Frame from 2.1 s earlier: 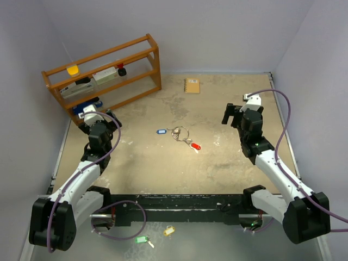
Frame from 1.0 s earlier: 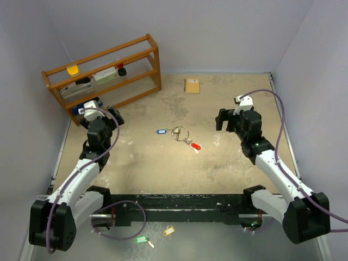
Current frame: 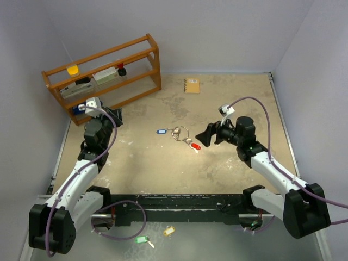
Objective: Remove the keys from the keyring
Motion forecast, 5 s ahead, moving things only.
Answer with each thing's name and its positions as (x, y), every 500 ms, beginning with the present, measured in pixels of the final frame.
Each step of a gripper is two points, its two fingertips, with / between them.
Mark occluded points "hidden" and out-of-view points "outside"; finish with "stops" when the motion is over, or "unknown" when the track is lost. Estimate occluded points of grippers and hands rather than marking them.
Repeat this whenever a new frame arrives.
key with red tag: (195, 147) (195, 147) (195, 147) (195, 147) hidden hidden (195, 147) (195, 147) hidden (192, 146) (189, 142)
robot's left gripper: (118, 109)/(120, 108) (124, 109)/(128, 108) (122, 104)/(125, 104) (122, 103)/(125, 103) (122, 105)/(124, 104) (121, 106)/(124, 105) (121, 107)/(124, 106) (120, 106)/(123, 106) stops
robot's right gripper: (196, 136)/(208, 129) (194, 130)/(204, 127) (201, 133)/(210, 131) (198, 148)/(208, 143) (193, 151)/(203, 144) (188, 151)/(198, 144) (192, 147)/(202, 141) (191, 146)/(199, 142) (189, 146)/(195, 142) (187, 144)/(192, 141) (187, 140)/(187, 140)

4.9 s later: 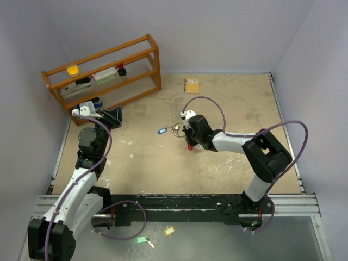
large metal keyring: (179, 130) (179, 121) (177, 121) (176, 123) (176, 123) (177, 124) (174, 121) (174, 123) (173, 122) (171, 120) (159, 110)
key with red tag: (190, 145) (186, 129) (184, 128) (183, 130) (183, 130) (183, 130) (182, 130) (181, 130) (180, 130) (177, 130) (162, 116)
key with blue tag: (163, 130) (189, 132) (180, 134) (175, 132) (177, 136) (188, 139) (170, 129) (172, 132) (177, 137) (176, 132) (155, 122)
robot's left gripper: (118, 106)/(121, 106) (122, 105)/(125, 105) (147, 105)/(154, 108) (165, 112)/(172, 118) (166, 114)/(170, 119) (170, 119)/(175, 124) (164, 118)/(169, 123) (169, 122)/(174, 127) (172, 123)/(173, 124) (168, 121)/(169, 121) (156, 107)/(156, 108)
robot's right gripper: (187, 140)/(187, 140) (185, 123)/(185, 123) (182, 119)/(182, 119) (180, 121)/(180, 121) (180, 121)/(180, 121) (180, 121)/(180, 121) (180, 121)/(180, 121) (178, 122)/(178, 121) (177, 122)/(177, 121) (175, 120)/(176, 120) (172, 119)/(180, 112)

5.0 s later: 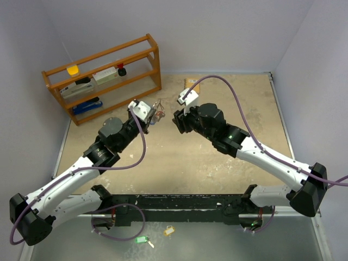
large metal keyring: (158, 109) (160, 110) (169, 108) (171, 108) (171, 106) (171, 107) (171, 107) (171, 107) (171, 107) (170, 109) (168, 109)
key with red tag: (160, 114) (159, 119) (168, 121) (172, 122) (171, 120) (172, 121) (171, 122) (172, 122) (172, 120) (173, 119) (186, 114)
key with blue tag: (153, 121) hidden (168, 125) (169, 124) (168, 123) (170, 125) (168, 124) (168, 125) stops
robot's left gripper: (155, 108)/(156, 109) (159, 111)/(160, 112) (166, 108)/(167, 109) (168, 109)/(169, 110) (168, 107)/(169, 108) (168, 108)/(169, 109) (167, 108)/(168, 109) (167, 109)/(168, 110) (167, 108)/(168, 109) (167, 109)/(168, 110) (163, 105)/(163, 106)
robot's right gripper: (172, 119)/(181, 112) (174, 125)/(181, 118) (174, 125)/(181, 118) (173, 124)/(180, 117) (174, 124)/(178, 119) (172, 124)/(177, 118) (171, 123)/(175, 118) (170, 122)/(174, 117) (168, 120)/(171, 116) (169, 116)/(169, 116) (179, 116)/(179, 116)

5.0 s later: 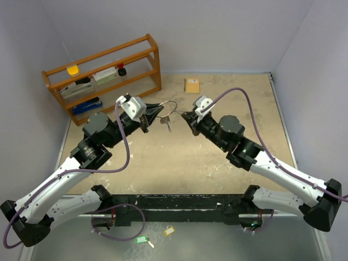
large metal keyring: (167, 109) (188, 106) (189, 109) (186, 114) (186, 113) (185, 113) (189, 117) (184, 115) (183, 116) stops
key with blue tag: (169, 127) (181, 118) (191, 128) (183, 136) hidden (193, 124) (193, 140) (182, 128) (181, 125) (190, 140) (182, 128)
robot's left gripper: (162, 104)/(163, 106) (165, 107)/(167, 109) (170, 105)/(174, 109) (172, 99)/(176, 104) (176, 102)/(182, 112) (180, 99)/(189, 114) (182, 99)/(189, 112) (185, 101)/(189, 110) (187, 104)/(191, 111) (189, 106)/(191, 111) (190, 107)/(190, 109)
robot's right gripper: (182, 113)/(182, 113) (195, 99)/(195, 99) (196, 90)/(196, 90) (196, 97)/(196, 97) (196, 93)/(196, 93) (191, 95)/(191, 95) (192, 99)/(192, 99) (191, 101)/(191, 101) (189, 102)/(189, 102) stops

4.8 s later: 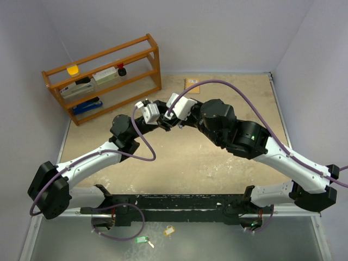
large metal keyring: (183, 117) (182, 120) (181, 120) (179, 120) (178, 120) (176, 117) (177, 126) (176, 128) (178, 128) stops
key with blue tag: (181, 127) (185, 132) (184, 133) (183, 135) (182, 137) (180, 133) (178, 144) (175, 146) (178, 146) (179, 145) (178, 143)
robot's left gripper: (189, 106)/(191, 110) (190, 107)/(190, 109) (189, 107)/(189, 108) (186, 108)/(187, 109) (187, 109)/(188, 111) (183, 107)/(184, 108) (185, 117)/(185, 119) (183, 124)/(184, 125) (186, 125)/(186, 127) (189, 122)/(189, 123) (186, 121)/(186, 122)
robot's right gripper: (189, 103)/(189, 102) (189, 103)/(190, 103) (190, 102)/(190, 102) (190, 101)/(190, 100) (191, 101)/(191, 101) (186, 97)/(187, 97) (188, 110)/(188, 110) (189, 116)/(189, 116) (191, 116)/(191, 116) (192, 114)/(192, 114) (189, 113)/(190, 113)

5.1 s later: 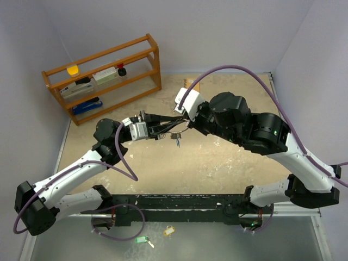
large metal keyring: (177, 126) (174, 132) (174, 134) (175, 135) (175, 135) (176, 139) (176, 141) (174, 135) (173, 126) (172, 122) (171, 120)
key with red tag: hidden hidden hidden (185, 128) (182, 127) (175, 126) (175, 120) hidden hidden hidden (206, 130)
key with blue tag: (178, 142) (174, 146) (173, 148) (173, 151) (174, 151) (175, 153) (175, 154) (173, 152) (173, 144) (175, 139) (175, 137)
robot's left gripper: (185, 121)/(185, 123) (183, 126)/(183, 127) (182, 131)/(183, 133) (182, 133)/(182, 134) (182, 132)/(182, 134) (183, 133)/(183, 134) (183, 137)/(183, 139) (183, 129)/(183, 131) (182, 119)/(182, 120) (178, 110)/(179, 111) (178, 109)/(179, 110)
robot's right gripper: (189, 113)/(189, 112) (186, 121)/(186, 121) (186, 128)/(186, 128) (183, 127)/(185, 124) (185, 125)/(185, 125) (181, 127)/(181, 127) (176, 122)/(176, 122) (199, 102)/(199, 102) (214, 109)/(214, 109) (210, 124)/(210, 124) (204, 126)/(211, 124)

